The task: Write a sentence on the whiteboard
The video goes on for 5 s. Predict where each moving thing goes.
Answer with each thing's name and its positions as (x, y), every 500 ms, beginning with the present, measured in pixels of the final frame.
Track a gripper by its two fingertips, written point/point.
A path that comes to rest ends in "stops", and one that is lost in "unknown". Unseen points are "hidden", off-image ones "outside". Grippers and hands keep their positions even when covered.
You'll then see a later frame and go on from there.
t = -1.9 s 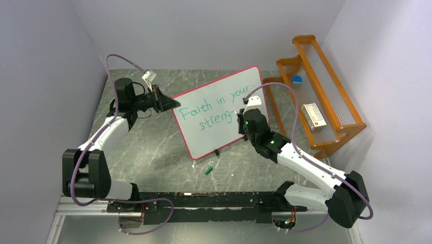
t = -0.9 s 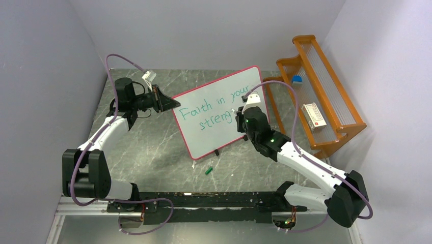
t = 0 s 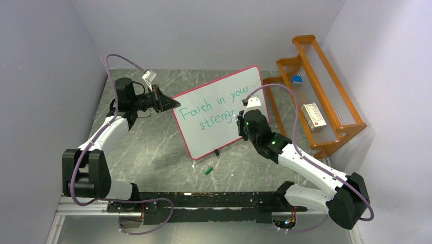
robot's right gripper: (239, 121)/(240, 121) (241, 120)/(242, 120) (241, 113)/(242, 113) (240, 112)/(241, 112) (241, 117)/(242, 117) (242, 121)/(243, 121) (241, 119)/(243, 119) (241, 116)/(243, 116) (243, 116)/(244, 116) (244, 120)/(246, 120) (248, 118)/(249, 118)

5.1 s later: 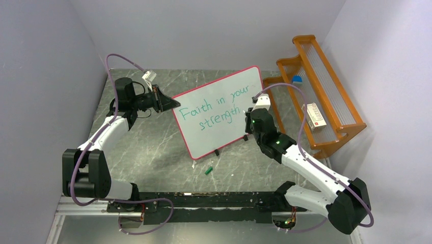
white marker pen: (248, 115) (248, 113) (253, 114) (260, 116) (264, 119) (263, 121) (263, 121) (262, 121) (261, 122) (260, 122) (249, 123)
green marker cap: (209, 171) (209, 171) (209, 171) (209, 171) (209, 171) (209, 171) (209, 171) hidden hidden hidden (205, 135)
robot's left gripper: (180, 105)/(180, 105) (180, 104)/(180, 105) (179, 104)/(180, 105) (167, 99)/(177, 102) (155, 112)/(170, 118) (178, 147)/(190, 154) (196, 163)/(208, 172) (206, 168)/(211, 173) (210, 168)/(212, 171) (207, 169)/(208, 171) (209, 144)/(210, 144)
robot's right gripper: (248, 118)/(249, 118) (247, 116)/(248, 116) (250, 116)/(251, 116) (260, 117)/(261, 117) (266, 120)/(267, 120) (264, 122)/(265, 122) (263, 122)/(264, 122) (262, 123)/(264, 123) (263, 123)/(264, 123) (262, 124)/(263, 123) (251, 126)/(252, 126)

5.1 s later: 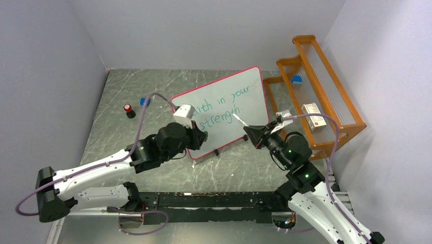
white marker pen: (245, 124) (234, 124) (225, 126) (217, 128) (218, 127) (218, 127) (218, 126) (219, 123) (222, 121) (223, 124) (223, 126)
green marker cap: (205, 135) (199, 121) (196, 114) (197, 112) (198, 112) (199, 112) (202, 113) (207, 112) (211, 109) (213, 113) (213, 116)
robot's left gripper: (205, 134)/(207, 134) (197, 118)/(199, 118) (195, 111)/(196, 110) (195, 109)/(196, 108) (196, 110)/(197, 109) (197, 110)/(197, 109) (200, 110)/(201, 110) (205, 109)/(205, 109) (201, 110)/(206, 110) (208, 108)/(213, 112) (213, 111)/(213, 112)
robot's right gripper: (246, 126)/(247, 126) (236, 125)/(237, 125) (223, 130)/(224, 130) (220, 130)/(220, 130) (220, 130)/(221, 129) (220, 130)/(221, 129) (220, 128)/(221, 128) (219, 124)/(220, 123) (226, 124)/(226, 124) (226, 128)/(226, 127) (224, 128)/(225, 128)

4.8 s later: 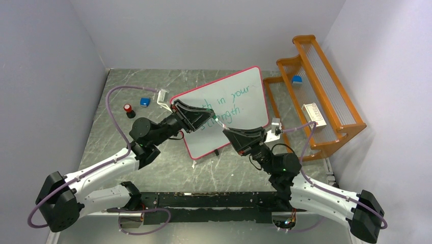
white marker pen: (223, 126) (222, 125) (219, 128) (219, 127) (222, 141) (223, 168) (224, 172) stops
green marker cap: (213, 116) (212, 116) (209, 119) (207, 117) (211, 134) (212, 165) stops
robot's left gripper: (213, 110)/(214, 112) (213, 112)/(213, 113) (210, 116)/(210, 116) (204, 119)/(206, 120) (172, 113)/(185, 115) (145, 122)/(166, 122) (142, 124)/(164, 124) (130, 120)/(153, 117) (97, 120)/(121, 115) (102, 121)/(126, 117) (107, 122)/(131, 118)
robot's right gripper: (225, 128)/(225, 128) (224, 128)/(224, 128) (221, 129)/(221, 128) (219, 131)/(220, 131) (224, 141)/(224, 141) (224, 169)/(225, 168) (226, 169)/(234, 167) (251, 126)/(270, 128) (287, 121)/(307, 127) stops

